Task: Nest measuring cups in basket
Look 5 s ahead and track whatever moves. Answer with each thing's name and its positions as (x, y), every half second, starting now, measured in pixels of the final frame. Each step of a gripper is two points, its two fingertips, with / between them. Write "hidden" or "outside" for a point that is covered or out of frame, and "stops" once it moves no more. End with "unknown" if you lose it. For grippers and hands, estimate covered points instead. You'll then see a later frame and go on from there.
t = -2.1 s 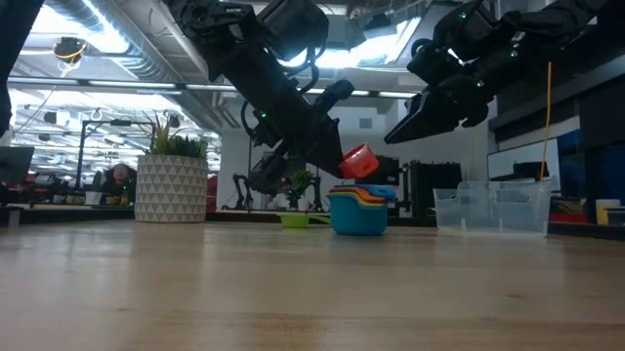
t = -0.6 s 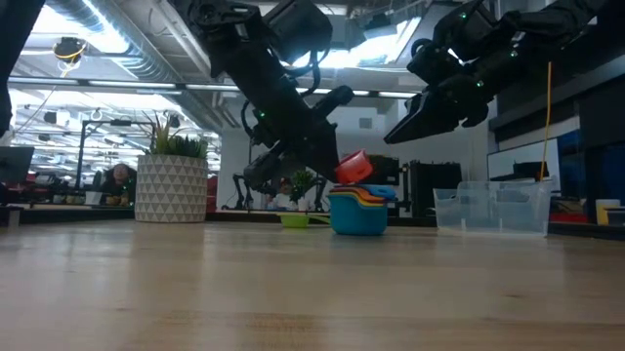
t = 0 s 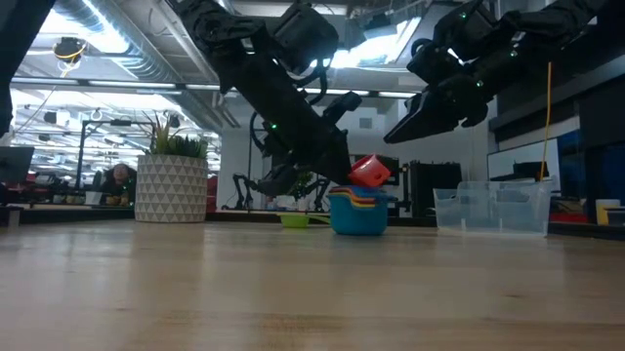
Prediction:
red measuring cup: (368, 172) (367, 174) (372, 180) (374, 181) (375, 182) (376, 183) (376, 183) (376, 183) (374, 185) (373, 183) (370, 179)
robot's left gripper: (350, 187)/(351, 185) (349, 186)/(351, 183) (348, 188)/(354, 180) (347, 188)/(354, 180) (351, 186)/(357, 177) (353, 185)/(359, 176) (353, 185)/(359, 176) (352, 185)/(359, 176) (353, 184)/(360, 176) (355, 182)/(362, 174) (356, 165)/(363, 156)
robot's right gripper: (389, 147)/(385, 147) (390, 148)/(385, 148) (390, 148)/(385, 148) (388, 145)/(383, 145) (381, 138)/(379, 139) (371, 175)/(370, 173) (371, 174)/(368, 174) (370, 174)/(368, 174) (366, 187)/(365, 188) (362, 184)/(362, 184) (362, 183)/(362, 183)

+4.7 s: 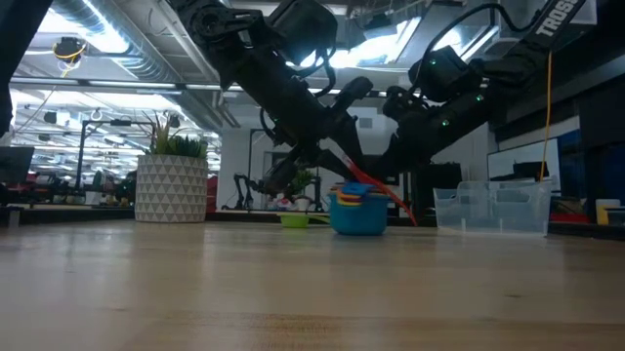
red measuring cup: (373, 182) (369, 177) (369, 169) (369, 162) (373, 165) (379, 172) stops
robot's left gripper: (357, 179)/(364, 171) (351, 158)/(359, 150) (305, 160)/(315, 155) (292, 178)/(299, 179) (330, 192)/(335, 194) (349, 185)/(354, 187) (355, 175)/(360, 177) (349, 170)/(353, 174) stops
robot's right gripper: (363, 185)/(363, 185) (362, 177)/(362, 178) (362, 176)/(362, 176) (361, 165)/(361, 165) (370, 174)/(370, 174) (375, 181)/(376, 182) stops

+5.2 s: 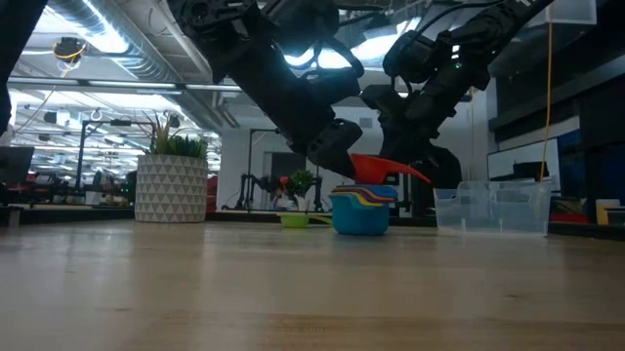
red measuring cup: (379, 170) (379, 170) (378, 174) (374, 185) (372, 192) stops
robot's left gripper: (349, 170)/(354, 174) (349, 170)/(354, 174) (349, 170)/(354, 174) (349, 170)/(354, 174) (349, 170)/(354, 174) (349, 170)/(354, 174) (349, 170)/(354, 174) (346, 157)/(349, 161) (311, 152)/(313, 155) (317, 196)/(321, 198) (339, 201)/(344, 203)
robot's right gripper: (375, 180)/(377, 182) (374, 180)/(377, 182) (374, 180)/(377, 182) (375, 183)/(381, 189) (376, 160)/(381, 166) (422, 159)/(426, 163) (446, 154)/(448, 156) (429, 146)/(430, 148) (413, 157)/(414, 159) (412, 179)/(413, 180) (417, 192)/(418, 194)

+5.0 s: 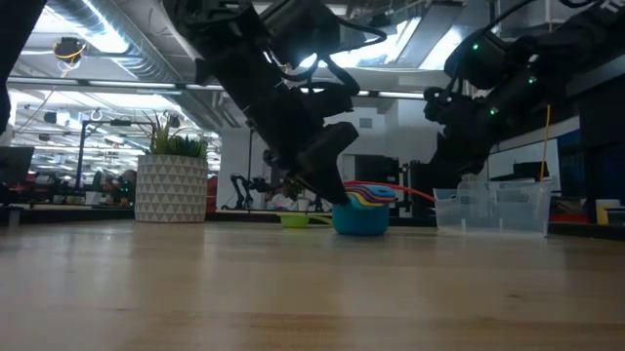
robot's left gripper: (339, 201)/(344, 203) (342, 198)/(348, 200) (358, 184)/(364, 185) (357, 161)/(363, 162) (329, 123)/(333, 123) (310, 157)/(315, 157) (334, 202)/(340, 204) (359, 196)/(365, 195) (353, 160)/(359, 160) (325, 84)/(331, 86) (315, 108)/(323, 106)
robot's right gripper: (417, 192)/(418, 194) (407, 205)/(408, 207) (406, 201)/(407, 205) (399, 163)/(400, 167) (382, 105)/(382, 109) (405, 180)/(405, 181) (405, 216)/(404, 216) (393, 216)/(392, 215) (412, 178)/(411, 179) (417, 120)/(416, 122) (429, 98)/(428, 101)

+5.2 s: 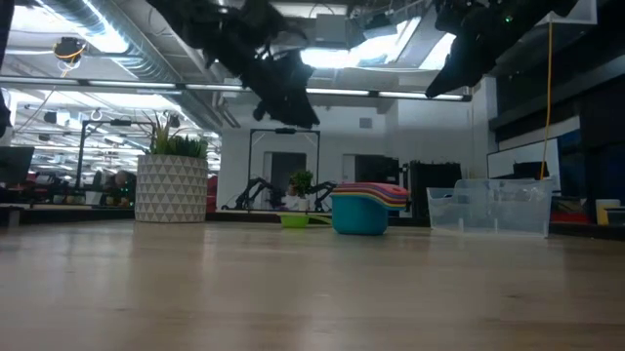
green measuring cup: (298, 219) (298, 219) (297, 219) (295, 219) (292, 219) (314, 186) (343, 147) (363, 126) (371, 115) (374, 112) (374, 111)
robot's left gripper: (314, 124)/(321, 121) (299, 181)/(303, 180) (295, 212)/(297, 215) (292, 220)/(294, 224) (293, 222)/(294, 223) (302, 203)/(302, 203) (334, 147)/(334, 147) (345, 133)/(345, 133) (353, 123)/(353, 123) stops
robot's right gripper: (429, 100)/(428, 102) (429, 100)/(428, 102) (429, 100)/(428, 102) (429, 100)/(428, 102) (429, 100)/(428, 103) (429, 100)/(428, 103) (419, 90)/(419, 93) (415, 86)/(415, 91) (403, 70)/(402, 82) (400, 91)/(398, 104) (410, 90)/(409, 104)

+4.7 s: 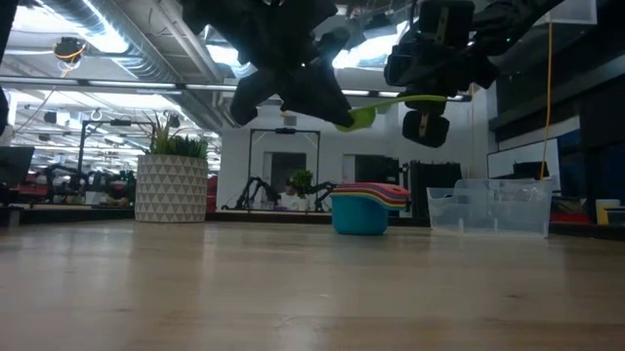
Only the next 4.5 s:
green measuring cup: (374, 111) (374, 111) (373, 110) (374, 108) (377, 103) (382, 106) (400, 106) (422, 105) (404, 112) (377, 121)
robot's left gripper: (353, 122)/(352, 122) (353, 122)/(352, 122) (352, 123)/(352, 123) (351, 123)/(350, 124) (358, 116)/(354, 121) (357, 107)/(355, 111) (357, 105)/(356, 107) (299, 93)/(299, 94) (279, 126)/(279, 127) (277, 132)/(277, 132)
robot's right gripper: (401, 89)/(399, 102) (411, 92)/(410, 106) (414, 90)/(412, 104) (418, 96)/(418, 99) (416, 98)/(416, 99) (416, 96)/(416, 97) (428, 103)/(428, 103) (455, 97)/(455, 98) (422, 90)/(422, 91) (386, 96)/(387, 97)

